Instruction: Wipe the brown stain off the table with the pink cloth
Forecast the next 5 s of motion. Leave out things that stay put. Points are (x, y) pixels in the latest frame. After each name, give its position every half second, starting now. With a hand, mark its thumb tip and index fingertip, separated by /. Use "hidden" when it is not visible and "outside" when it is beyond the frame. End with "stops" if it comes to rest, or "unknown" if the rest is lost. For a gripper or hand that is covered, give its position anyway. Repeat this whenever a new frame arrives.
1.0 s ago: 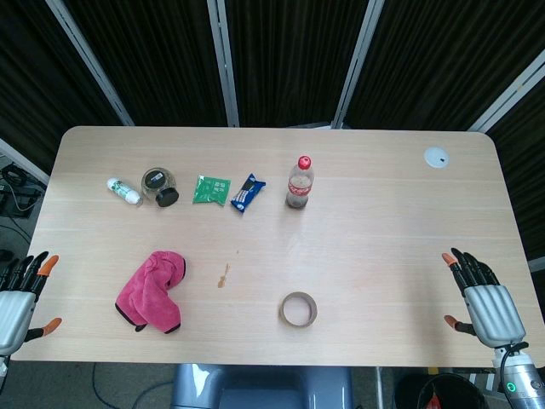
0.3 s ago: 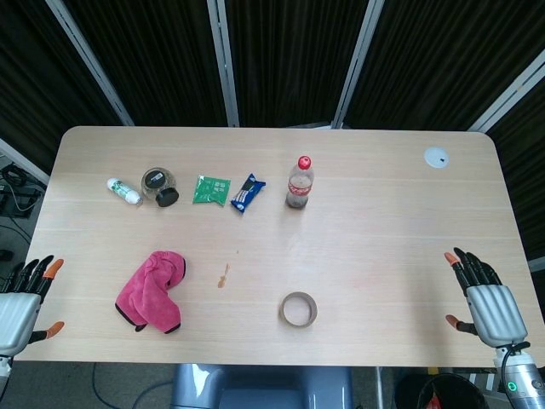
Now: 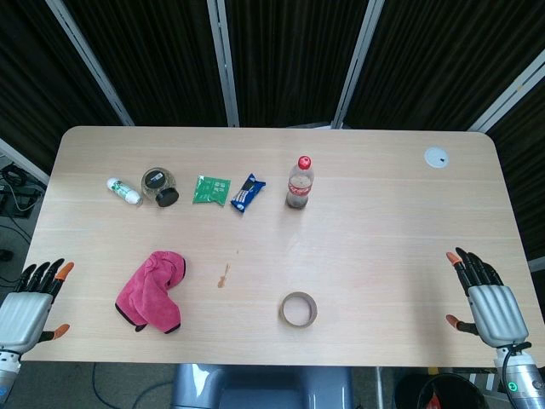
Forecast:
pink cloth: (152, 291) (152, 291) (152, 291) (155, 291) (168, 285) (198, 268) (224, 276) (215, 274) (177, 261) (193, 266) (238, 276)
left hand: (68, 325)/(72, 263) (95, 311)/(112, 256) (124, 305)/(149, 254) (145, 302)/(165, 262) (160, 287)/(171, 267) (188, 270)/(197, 250) (216, 277)/(224, 259) (207, 276)/(214, 258) (168, 263)/(174, 243) (187, 270)/(195, 250) (235, 279)/(245, 260)

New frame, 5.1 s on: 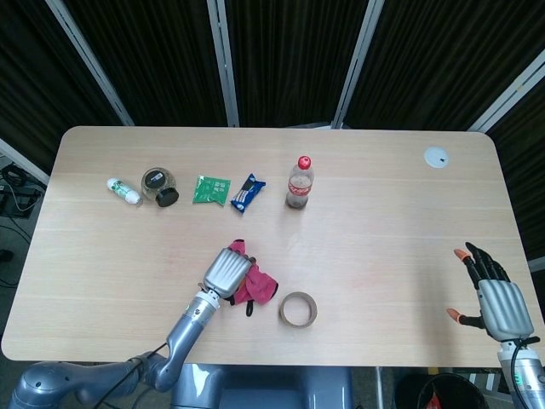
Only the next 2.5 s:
pink cloth: (247, 278) (229, 255) (164, 231) (138, 238) (141, 243) (141, 243)
left hand: (244, 281)/(255, 262) (222, 254)/(231, 236) (154, 231)/(159, 210) (123, 239)/(128, 216) (118, 247)/(122, 209) (85, 272)/(75, 212)

